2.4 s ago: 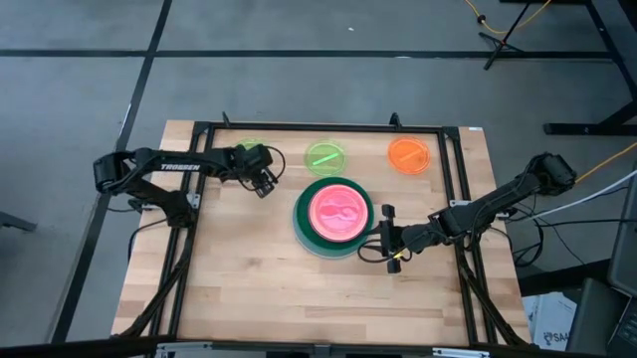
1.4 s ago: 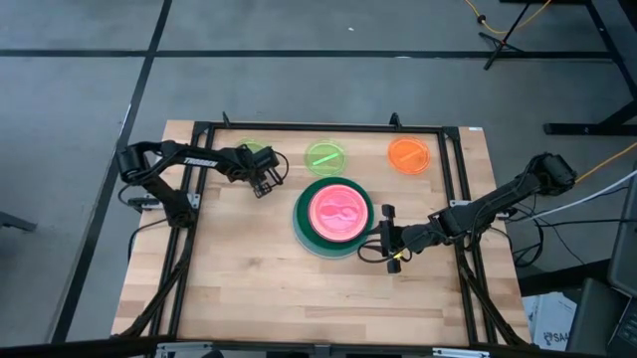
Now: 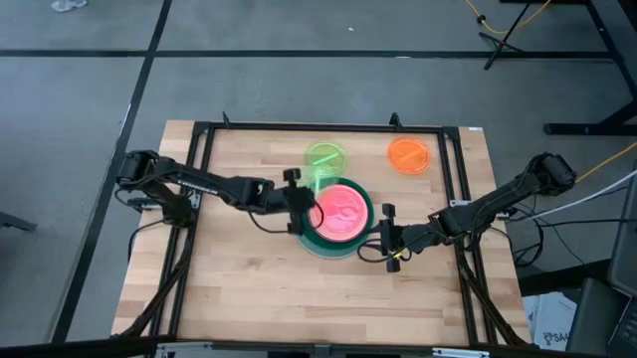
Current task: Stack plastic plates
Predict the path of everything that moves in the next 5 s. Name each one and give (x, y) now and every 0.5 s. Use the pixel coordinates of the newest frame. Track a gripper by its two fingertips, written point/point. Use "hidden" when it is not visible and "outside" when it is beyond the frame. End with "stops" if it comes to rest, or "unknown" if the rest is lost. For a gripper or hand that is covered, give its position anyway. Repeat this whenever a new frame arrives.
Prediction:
translucent green plate: (318, 182) (327, 195) (335, 207) stops
translucent orange plate: (408, 155) (408, 155) (408, 155) (408, 155) (408, 155) (408, 155) (408, 155) (408, 155) (407, 153) (395, 156) (375, 164)
robot's left gripper: (313, 198)/(313, 198) (331, 220)/(331, 220) (331, 222)/(331, 227) (330, 240)/(329, 248) (316, 254)/(315, 262) (315, 249)/(315, 257) stops
robot's right gripper: (363, 244)/(362, 234) (363, 244)/(362, 234) (363, 244)/(362, 234) (364, 239)/(364, 229) (375, 205)/(378, 197) (388, 176)/(393, 170) (389, 167)/(395, 162) (393, 165)/(399, 160) (395, 163)/(395, 162) (386, 168)/(386, 168) (373, 180)/(373, 180)

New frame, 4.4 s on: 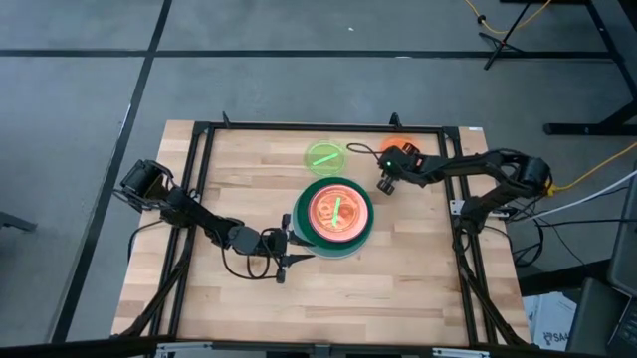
translucent orange plate: (399, 154) (378, 161) (363, 176) (343, 203) (338, 209) stops
robot's left gripper: (315, 247)/(315, 255) (315, 246)/(315, 255) (316, 244)/(316, 252) (316, 244)/(316, 252) (316, 244)/(316, 252) (316, 244)/(316, 252) (316, 244)/(315, 252) (317, 241)/(316, 250) (318, 237)/(318, 245) (317, 234)/(318, 242) (316, 225)/(317, 235)
robot's right gripper: (388, 167)/(389, 167) (375, 177)/(375, 177) (365, 197)/(365, 197) (354, 224)/(354, 224) (346, 230)/(346, 230) (344, 227)/(344, 227) (343, 229)/(343, 225) (343, 230)/(342, 219) (349, 221)/(349, 210) (356, 221)/(356, 210) (358, 221)/(358, 209)

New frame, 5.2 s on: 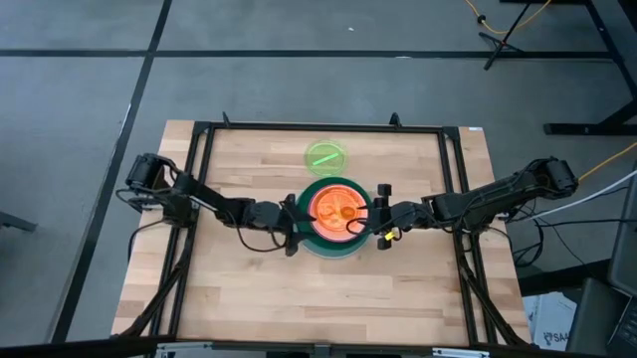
robot's left gripper: (317, 221)/(318, 235) (320, 209)/(323, 221) (321, 178)/(326, 190) (313, 156)/(320, 165) (307, 147)/(315, 155) (304, 145)/(312, 151) (303, 149)/(312, 154) (301, 150)/(310, 154) (303, 158)/(312, 162) stops

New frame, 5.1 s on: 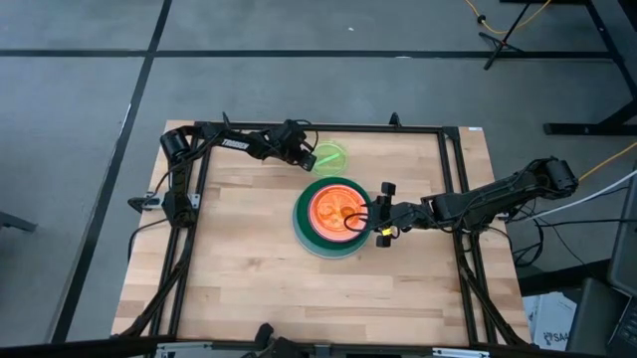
translucent green plate: (327, 158) (329, 160) (331, 160) (336, 156) (342, 153) (346, 175) (343, 199) (339, 208) (337, 213) stops
robot's left gripper: (307, 158)/(311, 161) (311, 155)/(311, 156) (315, 151)/(315, 151) (321, 147)/(321, 147) (324, 139)/(324, 139) (332, 161)/(332, 161) (329, 183)/(329, 183) (328, 190)/(328, 190) (326, 191)/(327, 195) (324, 206)/(324, 213) (304, 214)/(303, 221)
robot's right gripper: (360, 218)/(362, 206) (360, 218)/(362, 206) (361, 218)/(362, 207) (361, 218)/(362, 207) (362, 223)/(364, 212) (362, 233)/(363, 221) (362, 239)/(363, 226) stops

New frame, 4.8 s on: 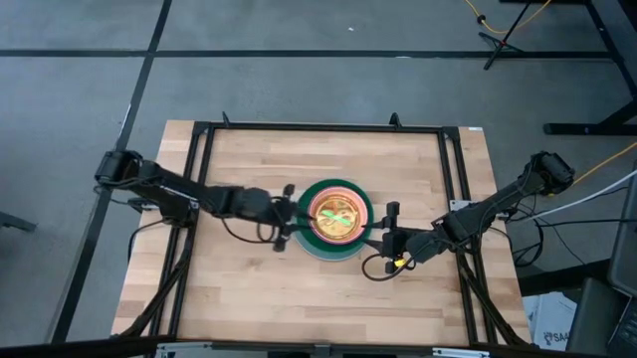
robot's left gripper: (316, 220)/(315, 227) (293, 210)/(292, 217) (279, 200)/(279, 206) (267, 193)/(268, 200) (267, 193)/(268, 200) (266, 191)/(267, 197) (260, 189)/(261, 195) (253, 184)/(254, 190) (249, 186)/(249, 193) (251, 192)/(252, 198) (251, 192)/(252, 198)
robot's right gripper: (362, 239)/(362, 227) (360, 236)/(360, 224) (364, 227)/(366, 215) (379, 217)/(379, 210) (389, 208)/(389, 205) (398, 198)/(399, 194) stops

